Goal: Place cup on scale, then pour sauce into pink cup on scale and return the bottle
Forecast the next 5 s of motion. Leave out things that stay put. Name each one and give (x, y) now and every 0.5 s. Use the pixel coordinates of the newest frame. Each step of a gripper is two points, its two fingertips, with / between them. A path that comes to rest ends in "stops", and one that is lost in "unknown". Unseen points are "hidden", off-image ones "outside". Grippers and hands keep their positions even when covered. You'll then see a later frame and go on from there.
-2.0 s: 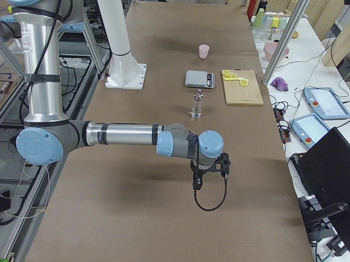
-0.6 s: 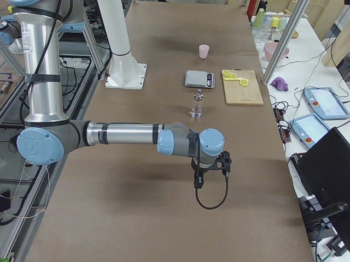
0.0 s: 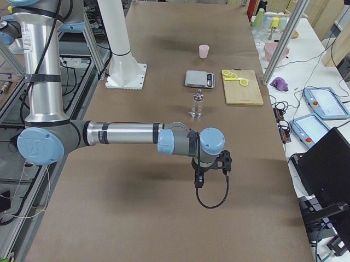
robot's left gripper: outside outside outside outside (201, 16)/(203, 21) (202, 32)/(204, 37) (201, 41)/(204, 46) (202, 44)/(204, 49) (202, 47)/(204, 50) (203, 46)/(203, 46) (206, 42)/(206, 42)

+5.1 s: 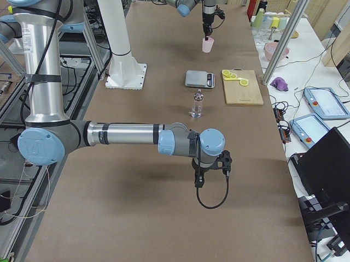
pink cup: (208, 45) (202, 56) (201, 64) (200, 70) (198, 72) stops
robot's left gripper: (206, 42)/(206, 42) (200, 52)/(200, 52) (200, 63)/(200, 63) (197, 67)/(197, 67) (196, 68)/(196, 68) (196, 68)/(197, 69) (194, 64)/(198, 69) (194, 59)/(199, 64) (196, 47)/(200, 52) (201, 37)/(205, 42) (203, 25)/(206, 30)
robot's right gripper: (197, 163)/(197, 182) (197, 163)/(197, 182) (197, 163)/(197, 182) (197, 162)/(197, 182) (197, 162)/(197, 181) (198, 162)/(198, 181) (198, 161)/(198, 180) (203, 145)/(207, 163) (206, 122)/(216, 137) (210, 102)/(221, 115) (208, 82)/(218, 94)

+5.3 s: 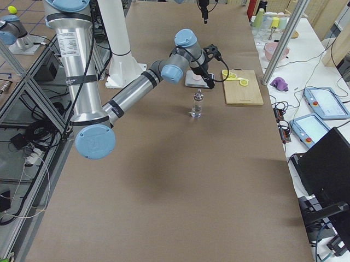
robot's right gripper: (204, 77)/(212, 88) (193, 85)/(199, 97) (186, 90)/(192, 101) (184, 91)/(189, 101) (186, 94)/(191, 104) (189, 94)/(194, 104) (193, 97)/(197, 106) (194, 100)/(198, 110) (194, 100)/(199, 110) stops

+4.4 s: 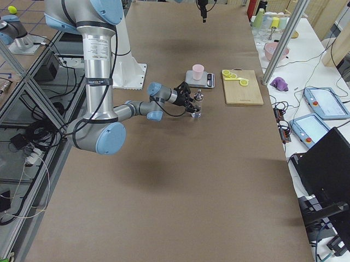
clear glass sauce bottle: (197, 105) (197, 105) (197, 105) (201, 101) (205, 96) (209, 91) (212, 86) (213, 82) (214, 78) (212, 78) (210, 78)
robot's left gripper: (202, 18)/(204, 24) (202, 18)/(204, 24) (202, 18)/(204, 24) (202, 18)/(204, 24) (202, 18)/(204, 24) (202, 18)/(204, 24) (202, 18)/(204, 24) (202, 19)/(204, 25) (203, 18)/(205, 24) (208, 13)/(210, 20) (210, 11)/(211, 17)
robot's right gripper: (195, 102)/(199, 111) (195, 103)/(199, 111) (196, 104)/(199, 111) (196, 104)/(199, 111) (199, 102)/(202, 108) (207, 94)/(211, 100) (213, 87)/(218, 90) (215, 84)/(220, 83) (213, 82)/(217, 79) (210, 79)/(214, 74) (210, 82)/(213, 76)

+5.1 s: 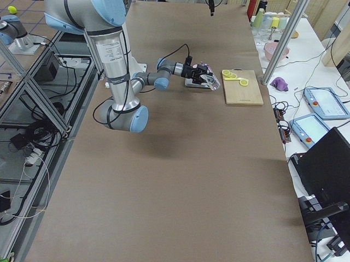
clear glass sauce bottle: (210, 77) (209, 79) (209, 79) (208, 79) (208, 78) (208, 78) (208, 77) (209, 77) (214, 80) (217, 83) (218, 89)
robot's right gripper: (210, 82)/(213, 76) (209, 84)/(212, 77) (208, 84)/(211, 77) (209, 84)/(211, 76) (209, 82)/(211, 73) (209, 80)/(211, 71) (209, 80)/(210, 72) (209, 81)/(211, 75) (213, 82)/(215, 77) (218, 88)/(221, 86) (217, 91)/(220, 93)

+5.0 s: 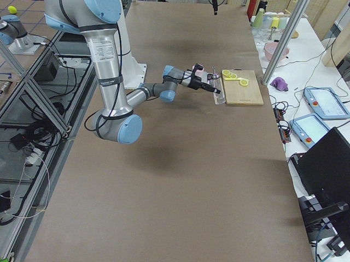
clear glass sauce bottle: (218, 89) (218, 98) (219, 107) (220, 115) (219, 117) (219, 120) (218, 122) stops
robot's right gripper: (217, 91)/(220, 93) (218, 98)/(220, 102) (220, 107)/(222, 114) (218, 115)/(220, 122) (217, 117)/(218, 125) (216, 119)/(218, 127) (217, 121)/(218, 129) stops

